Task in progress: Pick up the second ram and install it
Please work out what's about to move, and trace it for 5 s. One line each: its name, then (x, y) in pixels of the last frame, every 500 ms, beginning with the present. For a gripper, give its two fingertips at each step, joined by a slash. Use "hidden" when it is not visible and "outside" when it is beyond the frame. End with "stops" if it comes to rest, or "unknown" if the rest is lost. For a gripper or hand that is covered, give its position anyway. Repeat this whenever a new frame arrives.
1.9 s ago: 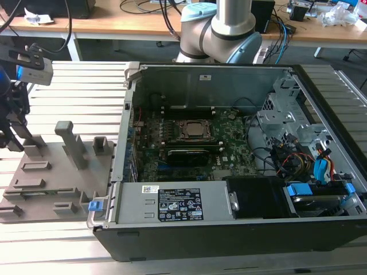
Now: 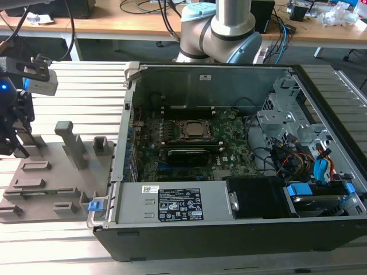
gripper: (33, 153)/(27, 164) (34, 154)/(28, 166) (35, 155)/(29, 167) (36, 157)/(30, 168) (37, 158)/(31, 169) (37, 159)/(32, 170) (38, 160)/(33, 171) (39, 162)/(34, 173) (40, 163)/(35, 174) (41, 164)/(36, 175) (42, 166)/(37, 177)

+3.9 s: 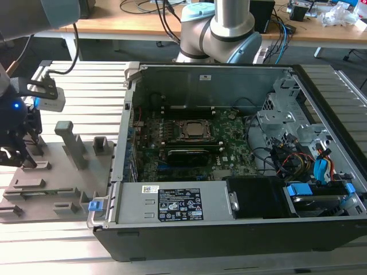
gripper: (40, 163)/(34, 174) (41, 164)/(35, 175) (42, 166)/(37, 177) (43, 167)/(38, 178) (44, 169)/(39, 179) (46, 170)/(41, 181) (47, 172)/(42, 183) (47, 175)/(42, 186) (45, 185)/(40, 196) (44, 190)/(39, 201) (46, 193)/(41, 204)

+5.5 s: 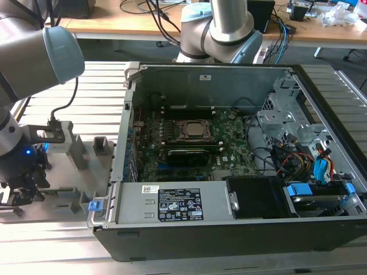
green RAM stick: (40, 193) (40, 193) (40, 193) (40, 193) (39, 192) (37, 190) (35, 188) (33, 186) (31, 184) (28, 180) (26, 177)
gripper: (47, 194)/(43, 205) (46, 197)/(44, 203) (45, 199)/(45, 201) (45, 199)/(45, 201) (44, 197)/(43, 199) (42, 196)/(42, 197) (41, 194)/(40, 196) (39, 192)/(39, 194) (37, 190)/(37, 192) (35, 187)/(34, 189) (33, 184)/(32, 186)

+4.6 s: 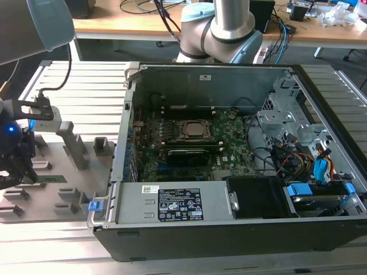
green RAM stick: (28, 179) (25, 176) (23, 173) (20, 169) (18, 165) (15, 162) (12, 159) (9, 155) (6, 152) (2, 147) (1, 138)
gripper: (35, 187)/(34, 188) (32, 184)/(32, 186) (30, 180)/(29, 182) (26, 177)/(26, 178) (24, 174)/(23, 176) (23, 172)/(22, 174) (20, 169)/(19, 171) (16, 165)/(15, 167) (13, 161)/(12, 163) (9, 157)/(8, 159) outside

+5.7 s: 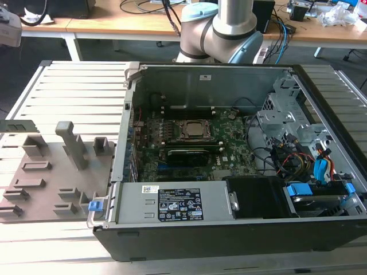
green RAM stick: (0, 126) (3, 126) (14, 126) (26, 126) (44, 126) (58, 125) (70, 125) (82, 125) (94, 124) (109, 123) (123, 123)
gripper: outside (7, 138)/(6, 140) (25, 137)/(24, 139) (37, 137)/(36, 139) (52, 136)/(52, 138) (62, 136)/(61, 138) (76, 135)/(76, 137) (88, 135)/(87, 137) (101, 134)/(101, 135) (114, 133)/(114, 135) (125, 132)/(125, 134)

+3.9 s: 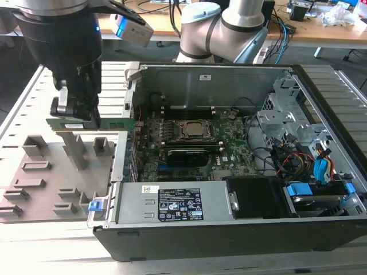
green RAM stick: (91, 124) (106, 124) (120, 123) (135, 122) (150, 121) (166, 120) (176, 118) (184, 115) (188, 109) (191, 103) (195, 98)
gripper: (98, 134)/(98, 136) (111, 133)/(111, 135) (122, 132)/(122, 134) (140, 131)/(140, 133) (151, 130)/(151, 132) (167, 129)/(166, 131) (177, 127)/(177, 129) (186, 121)/(186, 122) (187, 110)/(187, 112) (190, 103)/(190, 104) (197, 98)/(198, 99)

